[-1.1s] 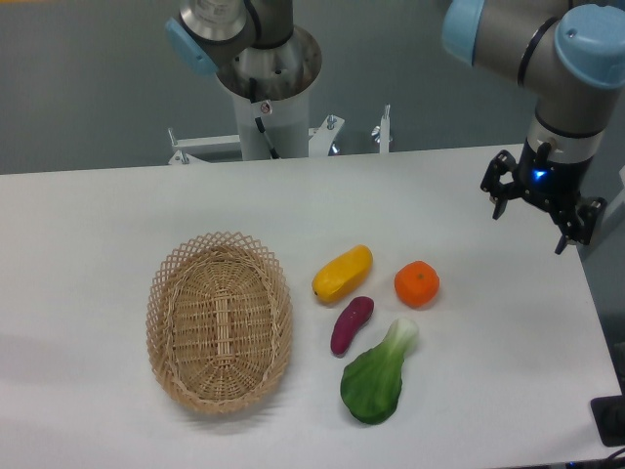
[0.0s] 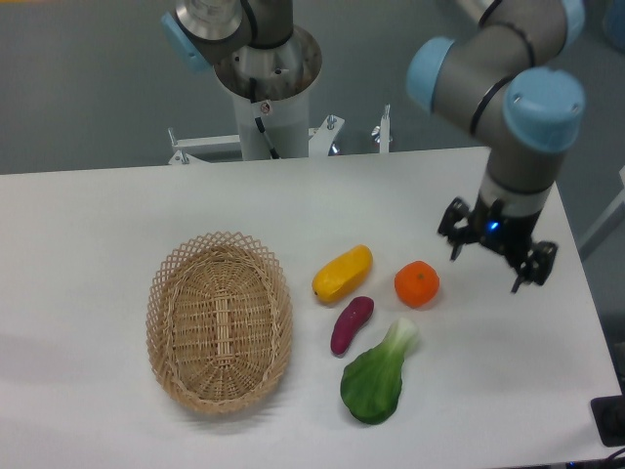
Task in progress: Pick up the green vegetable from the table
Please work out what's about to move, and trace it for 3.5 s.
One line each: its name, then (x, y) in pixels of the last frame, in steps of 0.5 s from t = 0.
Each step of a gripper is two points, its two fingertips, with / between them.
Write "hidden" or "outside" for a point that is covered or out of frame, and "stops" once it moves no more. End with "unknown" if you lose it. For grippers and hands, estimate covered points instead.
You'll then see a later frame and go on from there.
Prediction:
green bok choy: (377, 376) (377, 376) (377, 376) (378, 377) (380, 380) (386, 385) (400, 391) (408, 372)
gripper: (514, 282)/(458, 253) (454, 330)/(402, 305) (434, 339)/(386, 314) (423, 342)/(377, 318) (415, 341)/(389, 327) (416, 341)/(400, 332) (434, 351)/(416, 343) (446, 328)/(423, 320)

